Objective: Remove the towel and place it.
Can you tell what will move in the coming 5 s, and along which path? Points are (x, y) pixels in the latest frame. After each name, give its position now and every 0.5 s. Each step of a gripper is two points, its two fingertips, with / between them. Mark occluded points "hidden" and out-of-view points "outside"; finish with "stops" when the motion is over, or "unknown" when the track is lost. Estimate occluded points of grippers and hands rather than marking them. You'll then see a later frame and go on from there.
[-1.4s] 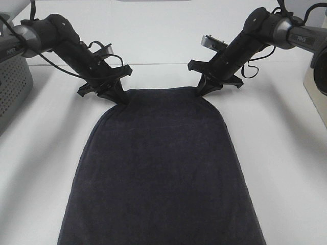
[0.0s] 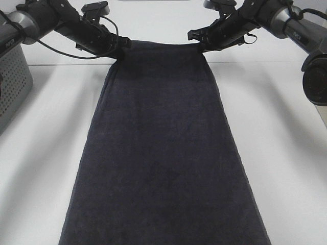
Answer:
dark navy towel: (162, 157) (162, 154) (161, 154) (161, 156) (161, 158) (161, 160) (161, 162) stops
left gripper: (125, 55)/(122, 58) (123, 49)/(120, 52) (122, 49)/(120, 52) (122, 52)/(120, 55) (123, 55)/(120, 58) (122, 58)/(120, 61) (122, 62)/(119, 65) (121, 65)/(119, 68) (119, 69)/(116, 72) (116, 66)/(113, 69) (109, 56)/(100, 58)
right gripper: (199, 48)/(201, 52) (196, 42)/(198, 45) (195, 42)/(197, 45) (194, 46)/(196, 49) (193, 50)/(195, 53) (194, 52)/(202, 55) (195, 55)/(210, 57) (196, 57)/(218, 60) (196, 59)/(218, 62) (196, 60)/(218, 63) (199, 51)/(221, 55)

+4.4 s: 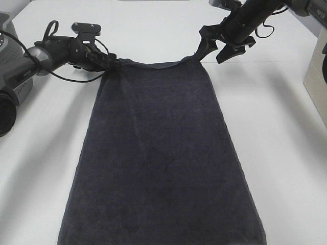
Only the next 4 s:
left gripper: (117, 67)/(114, 70) (112, 62)/(108, 65) (97, 29)/(67, 29) outside outside outside outside outside outside
right gripper: (196, 60)/(218, 63) (197, 58)/(219, 61) (206, 25)/(231, 29) outside outside outside outside outside outside

